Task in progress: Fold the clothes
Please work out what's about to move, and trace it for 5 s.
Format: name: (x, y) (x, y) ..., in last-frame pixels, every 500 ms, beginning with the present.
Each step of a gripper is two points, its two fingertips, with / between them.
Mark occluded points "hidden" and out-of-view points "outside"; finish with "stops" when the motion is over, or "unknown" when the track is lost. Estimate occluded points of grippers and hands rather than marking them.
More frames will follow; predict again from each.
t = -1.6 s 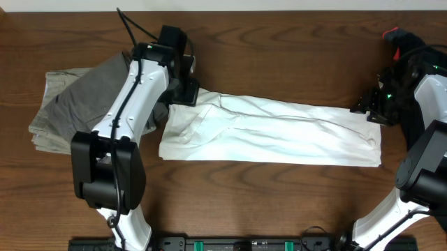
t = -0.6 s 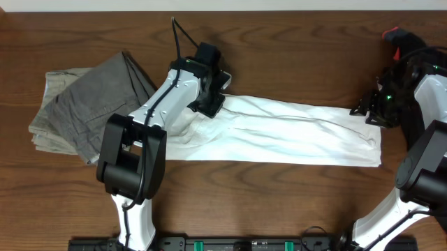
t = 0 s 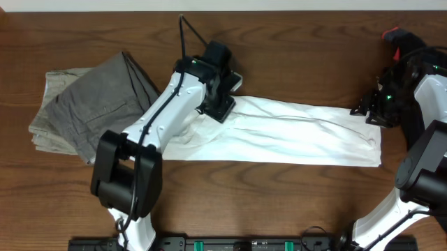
white t-shirt: (263, 132) (263, 132) (263, 132) (263, 132) (263, 132) (263, 132) (263, 132) (263, 132) (263, 131) (272, 126) (277, 122)
robot's left gripper: (212, 106)/(227, 116) (213, 101)/(228, 110) (216, 115)/(217, 115) (241, 137)/(242, 138) (242, 142)/(253, 150) (182, 89)/(203, 94) (189, 98)/(193, 98) (185, 96)/(186, 96) (184, 93)/(185, 93) (180, 97)/(181, 97) (165, 96)/(182, 98)
robot's right gripper: (352, 113)/(366, 121) (352, 113)/(366, 121) (351, 114)/(365, 122) (351, 113)/(366, 121) (351, 113)/(366, 121) (351, 112)/(366, 120) (351, 112)/(366, 121) (366, 113)/(382, 122) (368, 120)/(375, 125) (386, 106)/(386, 106) (386, 101)/(395, 109)

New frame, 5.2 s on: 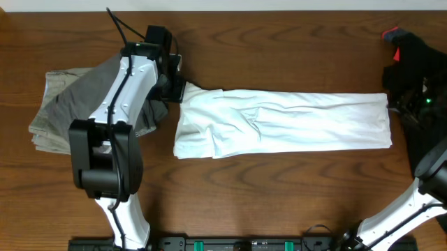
white t-shirt: (277, 121) (277, 121) (277, 121) (278, 120) (280, 120) (280, 119) (280, 119) (280, 119) (285, 120) (283, 123) (220, 127)
robot's left gripper: (163, 95)/(180, 98) (140, 78)/(172, 83) (133, 80)/(167, 85) (133, 80)/(166, 85) (128, 79)/(163, 84) (128, 76)/(163, 82) (142, 88)/(176, 89) (203, 117)/(228, 115) (226, 124)/(250, 124) (235, 133)/(236, 133) (196, 103)/(196, 103)
robot's right gripper: (391, 106)/(402, 117) (378, 113)/(392, 124) (373, 120)/(373, 120) (410, 92)/(410, 92) (324, 92)/(324, 92) (278, 106)/(294, 104) (320, 97)/(342, 103) (340, 97)/(362, 108) stops

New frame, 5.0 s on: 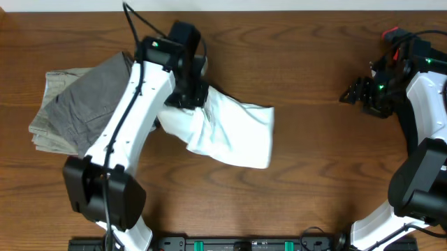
white t-shirt: (220, 127) (233, 132) (232, 131) (234, 132) (238, 138) (239, 140) (239, 140) (242, 138) (253, 131) stops
robot's left gripper: (196, 103)/(196, 103) (240, 121)/(242, 123) (252, 122)/(274, 139) (230, 122)/(247, 131) (257, 175)/(261, 177) (216, 126)/(231, 133) (176, 108)/(193, 111) stops
robot's right gripper: (341, 99)/(360, 109) (341, 99)/(360, 109) (340, 99)/(359, 109) (323, 95)/(342, 102) (323, 91)/(341, 98) (287, 88)/(304, 89) (249, 106)/(263, 100) (268, 98)/(268, 98) (288, 103)/(294, 102) (261, 134)/(270, 132) (277, 146)/(277, 146)

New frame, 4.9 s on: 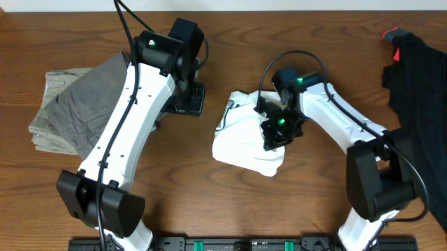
white t-shirt: (250, 132) (268, 137) (279, 140) (279, 140) (279, 140) (279, 140) (275, 145) (267, 151) (266, 152) (264, 153) (270, 151)
robot's left gripper: (173, 108)/(196, 112) (173, 105)/(198, 109) (196, 116)/(219, 119) (226, 153)/(249, 159) (242, 156)/(265, 164) (245, 171)/(252, 173) (248, 170)/(249, 171) (233, 176)/(234, 177) (235, 174)/(235, 174) (216, 176)/(219, 177) (206, 157)/(219, 160)
robot's right gripper: (267, 148)/(267, 148) (306, 150)/(310, 150) (292, 144)/(311, 141) (283, 145)/(286, 145) (297, 154)/(313, 155) (302, 156)/(321, 159) (310, 160)/(310, 160) (294, 163)/(308, 165) (292, 176)/(296, 177) (300, 165)/(300, 165) (299, 153)/(305, 154)

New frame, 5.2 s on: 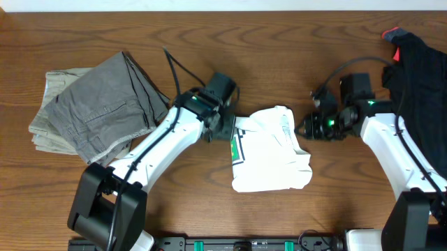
white t-shirt: (270, 151) (270, 151) (270, 151) (270, 151) (272, 150) (275, 151) (275, 152) (273, 149) (277, 148) (285, 149) (287, 149)
robot's left gripper: (212, 124)/(232, 127) (214, 112)/(235, 114) (214, 113)/(235, 116) (214, 113)/(235, 116) (217, 110)/(239, 113) (235, 105)/(251, 108) (256, 123)/(257, 123) (226, 107)/(243, 111) (230, 128)/(244, 131) (235, 143)/(255, 151) (242, 145)/(270, 145)
robot's right gripper: (295, 127)/(302, 128) (276, 119)/(283, 121) (266, 125)/(273, 127) (266, 122)/(266, 122) (288, 123)/(288, 123) (291, 129)/(291, 129) (295, 132)/(295, 132) (307, 138)/(311, 140) (277, 132)/(279, 133) (293, 147)/(294, 147) (299, 143)/(299, 143)

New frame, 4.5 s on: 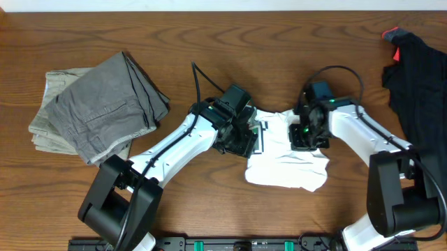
white t-shirt: (285, 149) (287, 149) (290, 149) (287, 151) (238, 140) (163, 116) (119, 102) (119, 102) (115, 102) (106, 102) (106, 102)
robot's left gripper: (235, 143)/(255, 151) (242, 145)/(270, 145) (257, 150)/(281, 145) (273, 151)/(274, 151) (222, 93)/(223, 93) (110, 97)/(112, 96) (61, 126)/(82, 104) (100, 94)/(105, 92) (134, 95)/(161, 95) (155, 102)/(190, 124) (153, 104)/(188, 126)
robot's right gripper: (293, 147)/(294, 147) (299, 143)/(299, 143) (303, 148)/(303, 148) (305, 151)/(305, 151) (329, 128)/(333, 129) (330, 127)/(333, 128) (330, 130)/(333, 131) (323, 123)/(327, 124) (321, 108)/(333, 108) (324, 110)/(363, 97) (320, 119)/(356, 106)

